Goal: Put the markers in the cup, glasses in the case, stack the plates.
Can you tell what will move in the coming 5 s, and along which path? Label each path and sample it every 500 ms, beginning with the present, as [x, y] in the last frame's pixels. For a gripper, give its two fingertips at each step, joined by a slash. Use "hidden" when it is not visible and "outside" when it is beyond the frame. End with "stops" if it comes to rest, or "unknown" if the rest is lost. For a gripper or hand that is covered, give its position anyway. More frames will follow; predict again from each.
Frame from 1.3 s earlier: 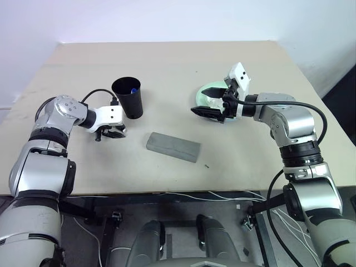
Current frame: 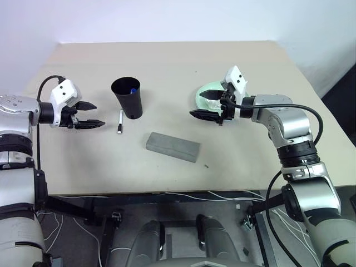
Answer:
white marker with black cap: [121, 121] [121, 121] [121, 121] [121, 121] [118, 122] [106, 116] [69, 81] [73, 47] [105, 35] [124, 42] [126, 50]
left gripper: [105, 123]/[97, 107] [115, 127]/[105, 117] [123, 127]/[113, 124] [127, 127]/[114, 125] [122, 127]/[114, 127] [107, 121]/[105, 121] [74, 88]/[71, 88] [77, 58]/[73, 57] [108, 48]/[104, 47] [127, 54]/[122, 53] [129, 61]/[124, 59]
right gripper: [189, 112]/[199, 94] [187, 113]/[197, 95] [186, 114]/[195, 95] [185, 115]/[194, 96] [185, 115]/[195, 96] [186, 115]/[195, 96] [186, 112]/[195, 93] [186, 107]/[195, 88] [187, 105]/[196, 86] [189, 104]/[199, 85] [190, 103]/[200, 84]

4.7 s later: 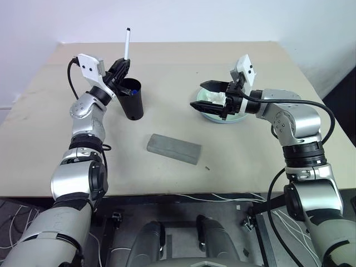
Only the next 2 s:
left gripper: [129, 60]/[125, 58] [129, 61]/[124, 60] [136, 68]/[117, 60] [129, 64]/[106, 54] [109, 89]/[87, 76]

